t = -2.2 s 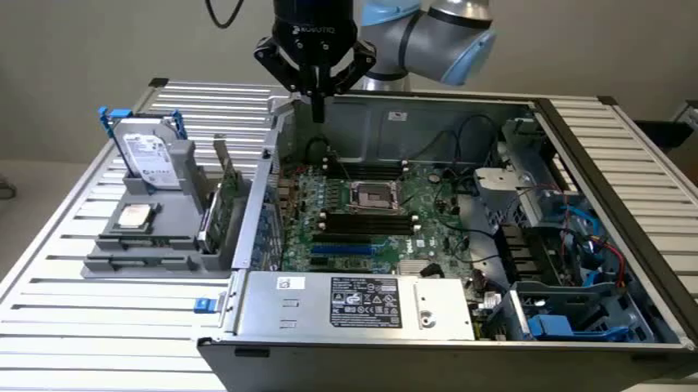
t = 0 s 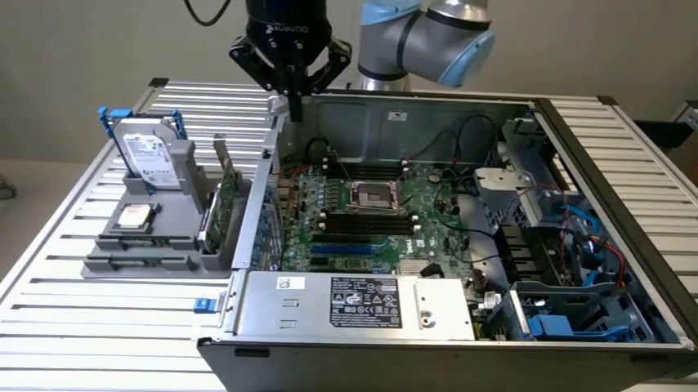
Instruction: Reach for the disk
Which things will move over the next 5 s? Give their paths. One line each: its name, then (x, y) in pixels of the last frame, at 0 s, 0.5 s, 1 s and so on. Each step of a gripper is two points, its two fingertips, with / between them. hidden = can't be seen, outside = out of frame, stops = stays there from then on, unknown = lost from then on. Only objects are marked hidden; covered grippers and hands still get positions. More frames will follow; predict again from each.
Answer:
gripper: (298, 118)/(297, 118) (279, 117)/(278, 117) (260, 117)/(259, 117) (240, 116)/(240, 116) (224, 112)/(224, 112) (208, 108)/(208, 108) (194, 108)/(194, 108) (182, 110)/(181, 110) (170, 108)/(170, 108) (163, 105)/(162, 105) (154, 102)/(153, 102)

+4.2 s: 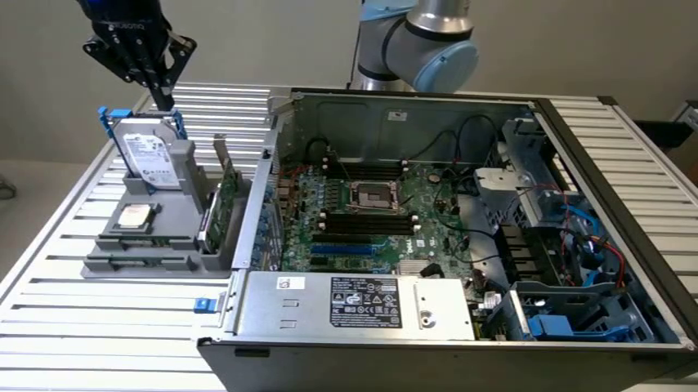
gripper: (167, 107)/(167, 107) (159, 104)/(158, 104) (151, 102)/(151, 102) (145, 101)/(144, 101) (138, 99)/(138, 99) (131, 97)/(131, 97) (125, 95)/(125, 95) stops

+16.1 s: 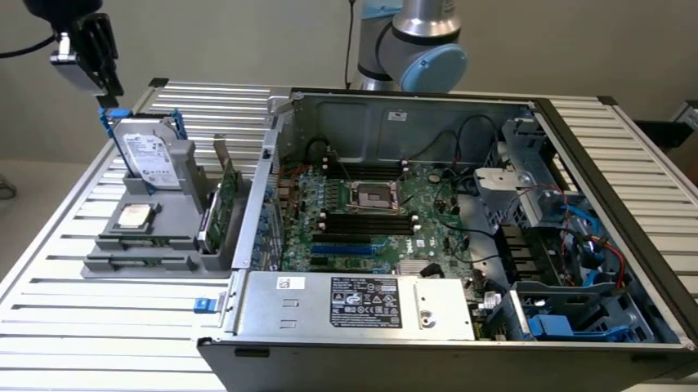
gripper: (116, 95)/(112, 104) (118, 94)/(112, 109) (120, 97)/(115, 114) (123, 102)/(118, 120) (125, 105)/(120, 123) (127, 106)/(120, 124) (128, 107)/(120, 125) (129, 109)/(121, 128) (130, 112)/(122, 130) (131, 114)/(123, 133) (132, 118)/(124, 136)

